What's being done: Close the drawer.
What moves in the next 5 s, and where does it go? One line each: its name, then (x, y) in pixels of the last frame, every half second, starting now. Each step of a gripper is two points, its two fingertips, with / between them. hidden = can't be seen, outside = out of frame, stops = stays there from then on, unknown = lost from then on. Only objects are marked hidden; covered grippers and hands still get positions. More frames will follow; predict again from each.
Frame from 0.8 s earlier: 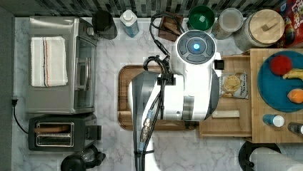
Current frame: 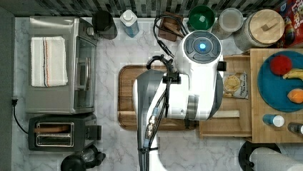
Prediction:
wooden drawer with black handle: (224, 96) (224, 96) (224, 96) (224, 96) (224, 96) (225, 96) (228, 96) (235, 96) (246, 96) (259, 96) (264, 96)
small bag of chips: (227, 85) (227, 85) (227, 85) (227, 85) (227, 85) (228, 85) (231, 85) (238, 85) (249, 85) hidden hidden
cream-colored rectangular stick: (226, 114) (226, 114) (226, 114) (226, 114) (226, 114) (227, 114) (230, 114) (237, 114) (248, 114) hidden hidden
gripper: (182, 82)/(177, 77) (182, 82)/(164, 73) (162, 91)/(154, 89) (160, 88)/(156, 87) (168, 91)/(164, 91) (177, 93)/(174, 93) (187, 93)/(183, 93) (195, 94)/(191, 94) (207, 93)/(203, 94) (224, 91)/(220, 92) (234, 90)/(230, 91)

